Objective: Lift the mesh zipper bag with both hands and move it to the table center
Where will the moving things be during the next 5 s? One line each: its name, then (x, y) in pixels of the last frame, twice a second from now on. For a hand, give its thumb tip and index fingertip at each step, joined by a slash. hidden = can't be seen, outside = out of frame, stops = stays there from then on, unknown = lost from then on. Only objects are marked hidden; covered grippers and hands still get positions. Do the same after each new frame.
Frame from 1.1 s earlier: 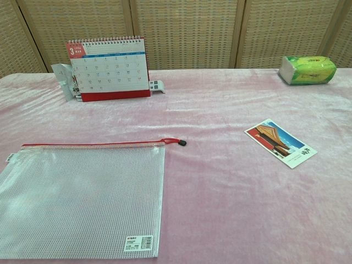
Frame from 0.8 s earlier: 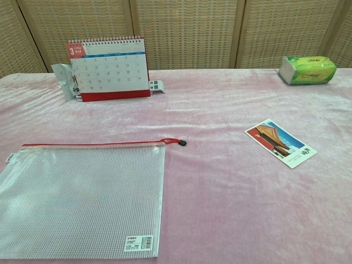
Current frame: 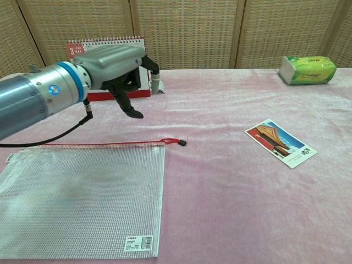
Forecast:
mesh zipper bag with red zipper: (74, 202) (74, 202) (74, 202) (74, 202) (74, 202) (74, 202) (74, 202) (74, 202) (80, 199) (93, 191) (109, 183)
left robot hand: (142, 117)/(155, 92) (166, 132)/(174, 119) (176, 140)/(182, 132) (178, 145)/(183, 137) (177, 145)/(182, 139) (178, 141)/(182, 138) (178, 142)/(181, 139) (180, 140)/(182, 138) (183, 125)/(185, 123) (184, 99)/(184, 96) (189, 78)/(189, 75)

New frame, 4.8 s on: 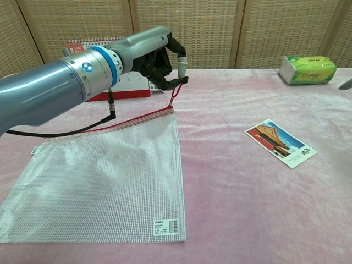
mesh zipper bag with red zipper: (101, 185) (124, 178) (134, 175) (142, 173) (147, 169) (152, 164) (176, 154) (193, 129) (210, 106) (216, 101) (199, 132)
left robot hand: (182, 81)/(181, 78) (203, 73)/(204, 69) (213, 69)/(214, 65) (219, 63)/(220, 60) (221, 63)/(221, 60) (212, 64)/(211, 61) (180, 67)/(180, 63) (152, 73)/(153, 70) (114, 74)/(115, 71) (91, 74)/(91, 70) (75, 69)/(76, 25)
right robot hand: (351, 112)/(340, 89) (259, 128)/(239, 105) (221, 129)/(212, 115) (204, 117)/(202, 104) (205, 107)/(205, 102) (208, 99)/(209, 95) (216, 80)/(217, 77) (227, 52)/(229, 52) (256, 34)/(258, 35) (274, 36)/(276, 36) (295, 59)/(294, 28)

